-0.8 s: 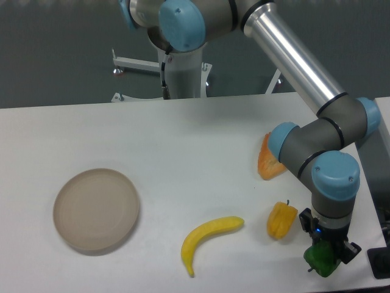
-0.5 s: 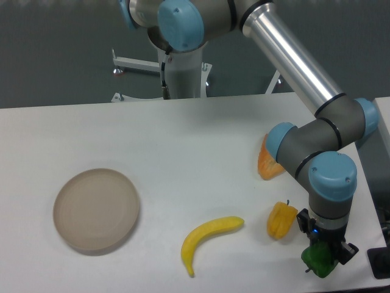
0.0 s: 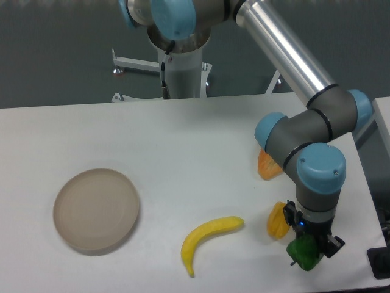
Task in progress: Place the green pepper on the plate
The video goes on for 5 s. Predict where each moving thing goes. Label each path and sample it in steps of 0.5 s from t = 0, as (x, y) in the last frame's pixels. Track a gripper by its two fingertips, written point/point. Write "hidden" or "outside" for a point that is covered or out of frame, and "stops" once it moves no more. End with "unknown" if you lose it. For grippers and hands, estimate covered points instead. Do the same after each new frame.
green pepper: (305, 251) (271, 232) (192, 220) (132, 209) (101, 203) (98, 205) stops
gripper: (315, 250)/(306, 243) (280, 233)/(272, 227) (210, 214)/(201, 209) (130, 204)/(121, 201) (106, 198)/(97, 195) (104, 202)/(96, 199) (103, 205)/(94, 201) (103, 205)/(94, 201) (113, 207)/(84, 194) (135, 211)/(104, 197) (204, 206)/(175, 189)

